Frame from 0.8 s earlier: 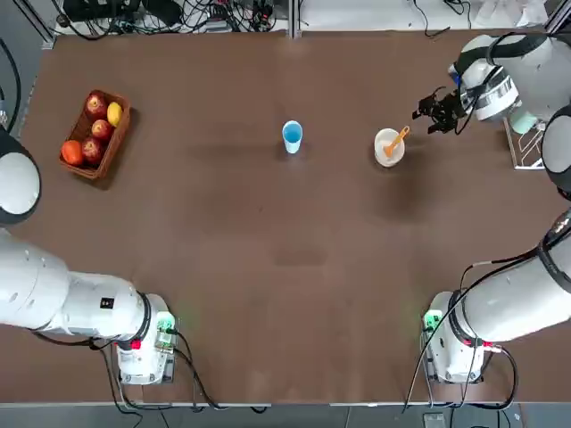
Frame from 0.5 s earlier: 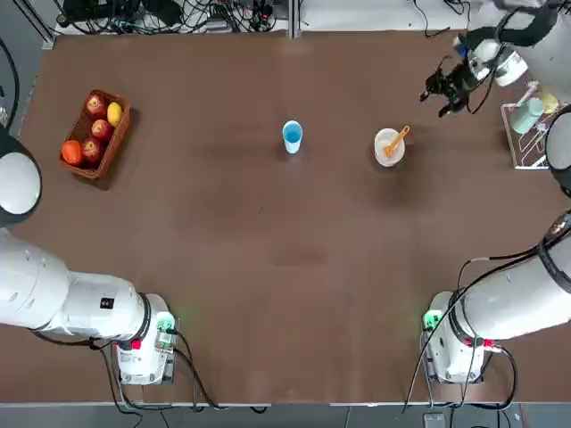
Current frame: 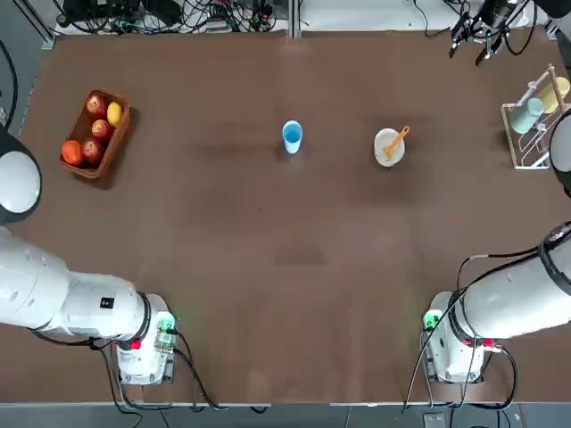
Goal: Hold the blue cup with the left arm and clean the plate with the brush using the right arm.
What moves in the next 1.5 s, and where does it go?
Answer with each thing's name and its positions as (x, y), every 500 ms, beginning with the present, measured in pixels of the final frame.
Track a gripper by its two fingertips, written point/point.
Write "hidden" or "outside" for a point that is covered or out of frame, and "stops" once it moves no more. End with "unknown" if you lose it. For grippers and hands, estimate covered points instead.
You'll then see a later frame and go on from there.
right gripper: (451, 57)/(476, 65) (455, 20)/(484, 26) (459, 11)/(490, 18) outside

